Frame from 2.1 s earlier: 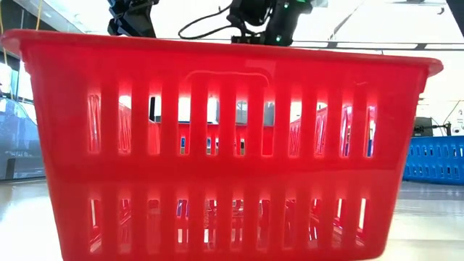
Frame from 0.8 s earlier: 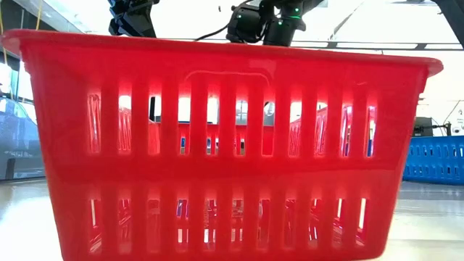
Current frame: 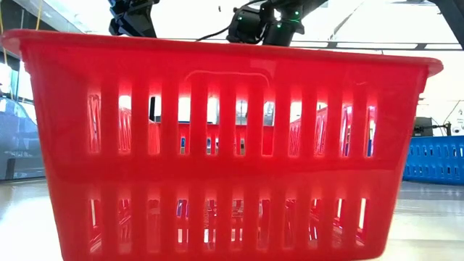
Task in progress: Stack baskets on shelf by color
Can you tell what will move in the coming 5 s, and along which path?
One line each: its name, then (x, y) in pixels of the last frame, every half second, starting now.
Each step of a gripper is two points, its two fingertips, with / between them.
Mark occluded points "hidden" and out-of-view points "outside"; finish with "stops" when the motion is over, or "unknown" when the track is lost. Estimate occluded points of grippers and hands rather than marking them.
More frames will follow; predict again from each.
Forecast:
robot's left gripper: (155, 42)/(158, 38) (155, 42)/(158, 38) (155, 42)/(157, 38) (129, 53)/(132, 52) (106, 78)/(111, 77) (90, 95)/(99, 95) (95, 112)/(105, 111) (92, 127)/(102, 127) (85, 140)/(94, 142) (90, 138)/(91, 138) (100, 111)/(100, 111)
robot's right gripper: (248, 117)/(247, 116) (248, 117)/(247, 115) (247, 112)/(247, 110) (243, 82)/(244, 82) (250, 68)/(252, 68) (259, 74)/(260, 73) (262, 75)/(262, 75) (262, 76)/(262, 75) (262, 76)/(262, 75) (263, 76)/(263, 76) (259, 73)/(259, 73)

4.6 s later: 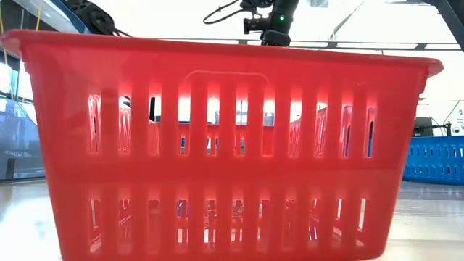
red slotted basket: hidden hidden hidden hidden (160, 32) (172, 28) (184, 25) (195, 28) (201, 36) (203, 35) (208, 34)
robot's left gripper: (92, 134)/(93, 134) (100, 106)/(101, 106) (107, 74)/(107, 74) (124, 34)/(124, 34) (146, 25)/(146, 25) (161, 27)/(161, 27) (177, 13)/(177, 13) (180, 21)/(180, 21) (186, 31)/(186, 31) (191, 28)/(191, 28) (196, 23)/(196, 23)
robot's right gripper: (263, 76)/(263, 76) (257, 71)/(256, 72) (244, 54)/(244, 56) (236, 37)/(235, 40) (243, 25)/(242, 27) outside outside outside (208, 7)/(208, 9) (210, 11)/(210, 12) (219, 32)/(219, 32)

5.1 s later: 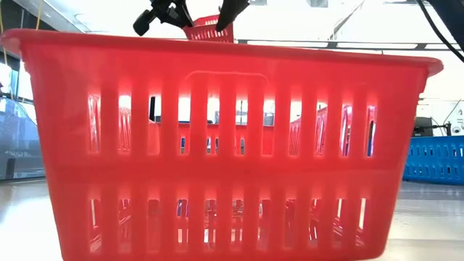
red slotted basket: (209, 34) (212, 36) (226, 39) (240, 42) (255, 41) (270, 50) hidden (298, 107) (299, 115) (300, 120) (300, 121)
robot's left gripper: (196, 23)/(196, 23) (198, 23)/(198, 22) (198, 25)/(203, 19) (191, 21)/(200, 13) (186, 12)/(193, 5) stops
robot's right gripper: (219, 32)/(220, 32) (226, 37)/(226, 37) (229, 39)/(229, 39) (246, 43)/(246, 43) (265, 34)/(265, 34) (278, 43)/(278, 43) (296, 60)/(296, 60) (306, 84)/(306, 84) (308, 99)/(308, 99) (310, 101)/(310, 101) (311, 109)/(311, 109)

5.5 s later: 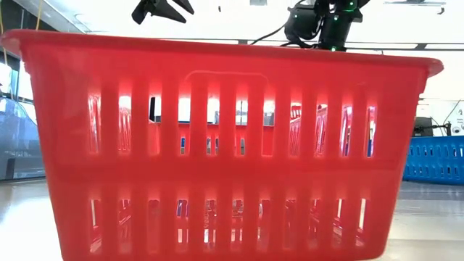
robot's left gripper: (187, 13)/(193, 6) (187, 14)/(194, 6) (182, 24)/(188, 16) (134, 35)/(132, 27) (47, 26)/(30, 10) outside outside outside outside/(9, 97) (14, 103)/(24, 105) (21, 114)/(29, 118)
robot's right gripper: (310, 111)/(309, 110) (307, 104)/(305, 103) (308, 102)/(307, 102) (302, 98)/(304, 99) (296, 93)/(299, 94) (296, 92)/(299, 94) stops

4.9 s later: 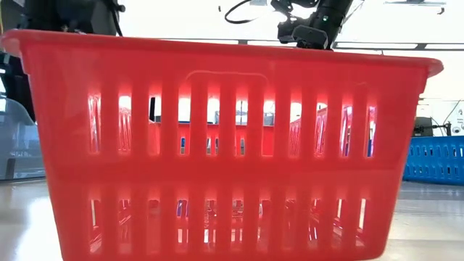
translucent gray bin: (30, 142) (30, 142) (25, 146) (69, 114) (120, 81) (160, 42) (181, 41) (190, 59) (195, 67) (197, 67) (200, 66)
robot's left gripper: (20, 112)/(28, 115) (21, 125)/(28, 130) (26, 125)/(27, 126) (70, 99)/(70, 99) (123, 67)/(123, 67) (148, 42)/(148, 42) (167, 38)/(167, 38) (174, 54)/(174, 54) (176, 55)/(176, 55) (180, 53)/(180, 53) (181, 53)/(181, 53)
robot's right gripper: (294, 91)/(295, 92) (294, 91)/(296, 93) (295, 91)/(296, 93) (289, 85)/(289, 87) (251, 29)/(249, 35) outside outside outside (197, 7)/(195, 12) (200, 43)/(199, 45) (200, 37)/(200, 38)

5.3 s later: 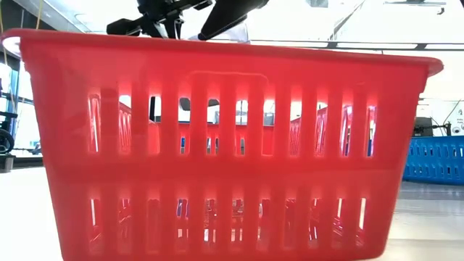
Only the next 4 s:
translucent gray bin: (202, 66) (208, 69) (215, 73) (226, 68) (244, 51) (248, 62) hidden hidden (252, 109)
robot's left gripper: (181, 54)/(181, 54) (183, 53)/(183, 53) (192, 49)/(192, 48) (188, 51)/(198, 46) (190, 38)/(201, 31) (188, 10)/(196, 1) (185, 4)/outside outside outside
robot's right gripper: (204, 35)/(203, 38) (215, 67)/(214, 68) (227, 77)/(226, 77) (233, 79)/(233, 79) (240, 45)/(240, 45) (243, 55)/(243, 55) (246, 61)/(246, 61) (241, 72)/(241, 72) (242, 80)/(242, 80)

